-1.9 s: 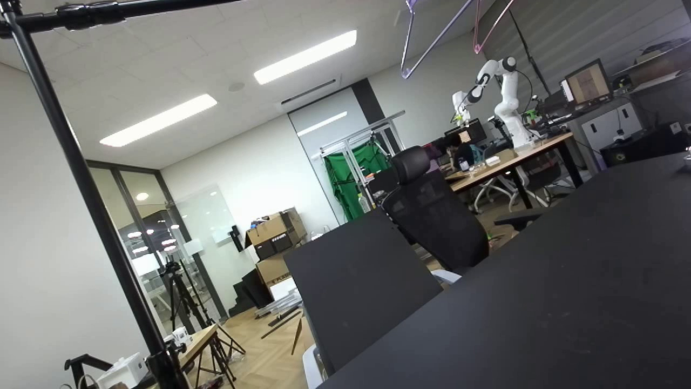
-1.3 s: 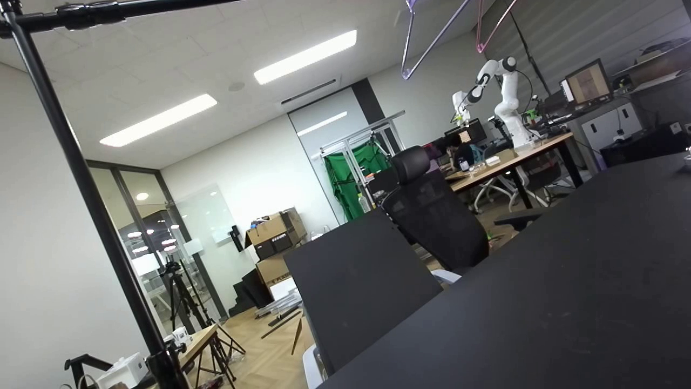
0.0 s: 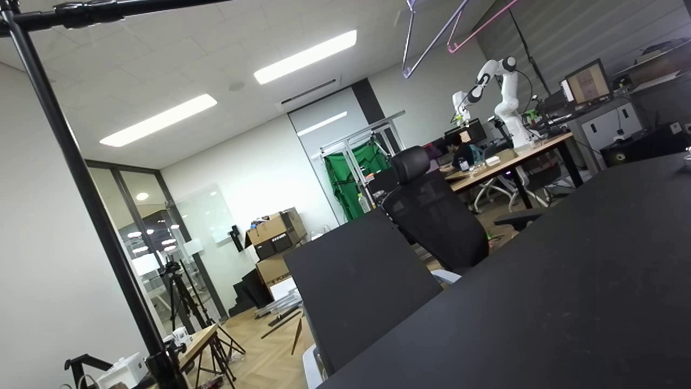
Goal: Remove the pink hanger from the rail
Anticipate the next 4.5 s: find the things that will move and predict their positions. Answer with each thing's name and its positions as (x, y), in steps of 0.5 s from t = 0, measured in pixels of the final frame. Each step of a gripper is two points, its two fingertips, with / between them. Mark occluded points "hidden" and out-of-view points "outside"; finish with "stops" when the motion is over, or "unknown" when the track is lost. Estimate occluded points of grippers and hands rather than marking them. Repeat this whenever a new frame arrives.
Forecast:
pink hanger: (479, 12) (478, 12) (475, 7) (485, 9) (543, 20) (612, 67) (610, 71) (619, 75) (627, 116) (635, 159)
robot gripper: outside outside outside outside outside (584, 65)/(589, 66) (575, 68)/(581, 69) (585, 73)/(590, 75) (594, 112)/(599, 114) (603, 154)/(608, 156)

